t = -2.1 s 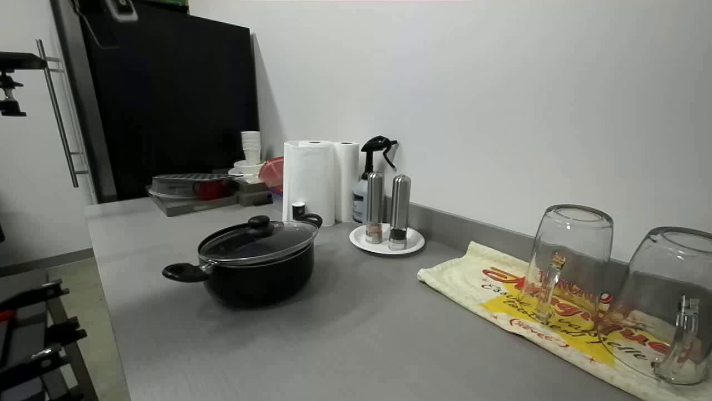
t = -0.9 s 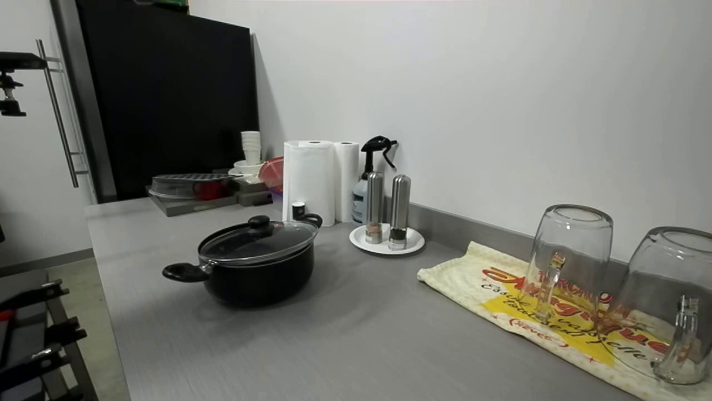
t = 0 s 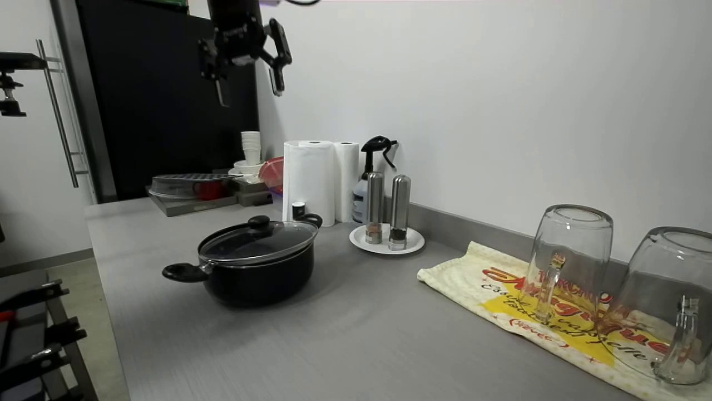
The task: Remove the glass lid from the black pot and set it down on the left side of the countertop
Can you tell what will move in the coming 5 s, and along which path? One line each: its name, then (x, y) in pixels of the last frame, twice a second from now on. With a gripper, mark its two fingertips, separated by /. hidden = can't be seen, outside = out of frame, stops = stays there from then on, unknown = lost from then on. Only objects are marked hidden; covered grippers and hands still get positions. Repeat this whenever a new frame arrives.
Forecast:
glass lid with black knob: (258, 239) (258, 239) (258, 239) (258, 239) (258, 239) (258, 239) (258, 239) (258, 239) (260, 233) (264, 218) (269, 202)
gripper: (277, 99)/(230, 109) (290, 149)/(244, 151) (286, 160)/(244, 158) (280, 190)/(241, 186) (284, 200)/(245, 193) (281, 217)/(242, 208) (284, 219)/(244, 214) (281, 223)/(242, 219) (276, 229)/(242, 226) (268, 229)/(247, 227) (277, 208)/(256, 208)

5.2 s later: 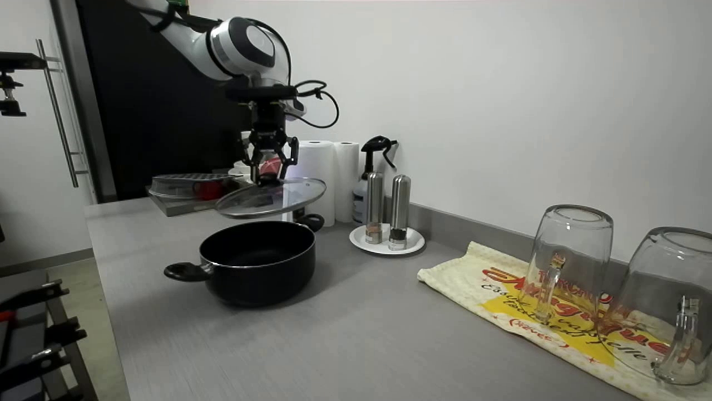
glass lid with black knob: (270, 196) (252, 169) (231, 179) (212, 197) (201, 213) (190, 230) (180, 231) (172, 232) (165, 233) (173, 235) (204, 241)
gripper: (278, 185)/(257, 185) (262, 152)/(243, 155) (236, 162)/(218, 165) (222, 186)/(204, 189) (212, 202)/(194, 204) (201, 218)/(183, 220) (192, 219)/(174, 221) (180, 222)/(161, 222) (177, 222)/(157, 222) (186, 225)/(167, 226) (214, 230)/(196, 231)

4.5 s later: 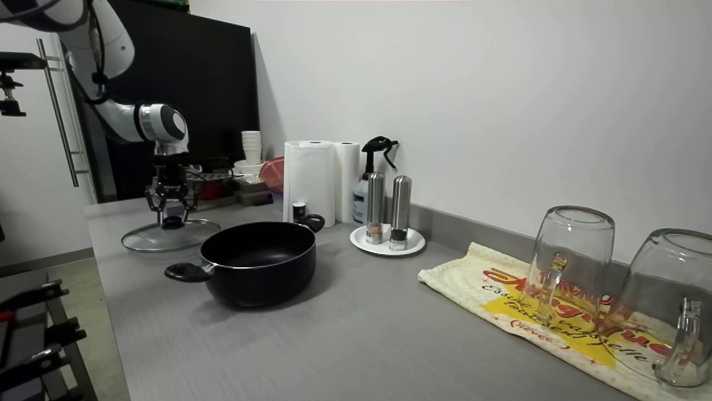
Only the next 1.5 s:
glass lid with black knob: (171, 235) (202, 240) stops
gripper: (183, 224)/(164, 224) (213, 230)/(195, 231) (218, 229)/(196, 229) (221, 228)/(193, 229)

